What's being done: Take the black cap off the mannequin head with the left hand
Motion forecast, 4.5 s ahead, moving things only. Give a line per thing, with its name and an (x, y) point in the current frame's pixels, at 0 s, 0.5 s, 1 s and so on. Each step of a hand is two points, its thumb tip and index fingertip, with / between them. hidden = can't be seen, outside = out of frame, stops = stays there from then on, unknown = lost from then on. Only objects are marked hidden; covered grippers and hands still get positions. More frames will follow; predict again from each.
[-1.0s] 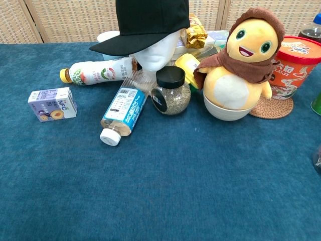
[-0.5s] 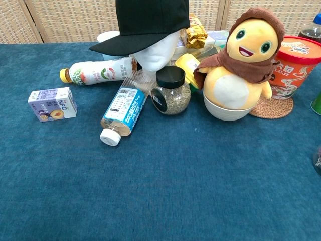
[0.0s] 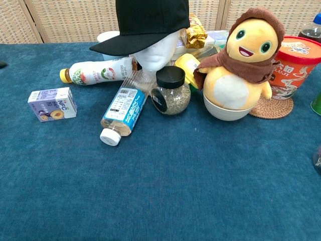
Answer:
black cap: (146, 24) (146, 24) (146, 24) (145, 23) (137, 12) (118, 2) hidden hidden (26, 8) (57, 43)
left robot hand: (7, 64)/(0, 5) (70, 73)/(62, 2) (105, 69)/(92, 0) (104, 51)/(103, 22) (93, 41)/(94, 26) (73, 14)/(72, 0) outside outside outside (32, 21)/(18, 0)

